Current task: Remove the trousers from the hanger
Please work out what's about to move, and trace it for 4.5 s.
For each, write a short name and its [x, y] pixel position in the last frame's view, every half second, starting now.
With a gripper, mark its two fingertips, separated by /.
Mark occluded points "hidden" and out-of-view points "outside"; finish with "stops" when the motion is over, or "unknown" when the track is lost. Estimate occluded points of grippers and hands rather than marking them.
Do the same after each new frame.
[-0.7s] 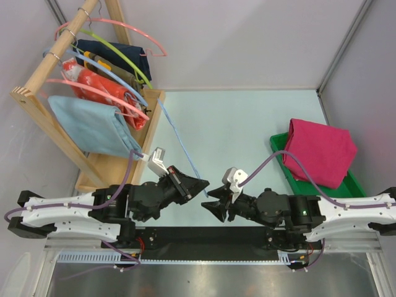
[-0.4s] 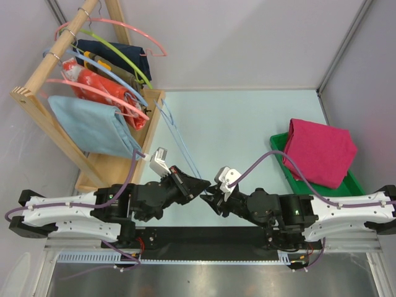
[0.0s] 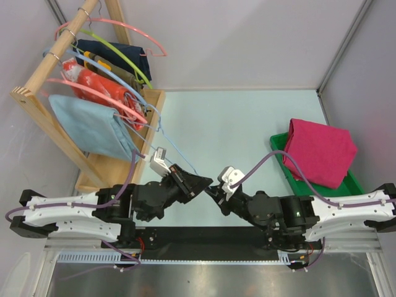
light blue wire hanger: [160, 142] [173, 146] [180, 165] [158, 163] [121, 133] [86, 112] [67, 115] [69, 119] [72, 123] [71, 126]
robot's left gripper: [209, 180]/[211, 179] [206, 188]/[212, 187] [204, 206]/[209, 210] [196, 210]/[197, 218] [189, 210]/[191, 218] [188, 211]/[190, 219] [191, 212]/[195, 220] [193, 213]/[199, 221] [199, 208]/[209, 215] [207, 181]/[215, 184]
robot's right gripper: [206, 188]/[206, 188] [220, 189]/[220, 189] [235, 199]/[235, 199] [211, 204]/[211, 204] [178, 167]/[178, 167] [142, 142]/[142, 142] [132, 144]/[132, 144] [134, 151]/[135, 148] [178, 169]/[195, 149] [231, 184]/[245, 180]

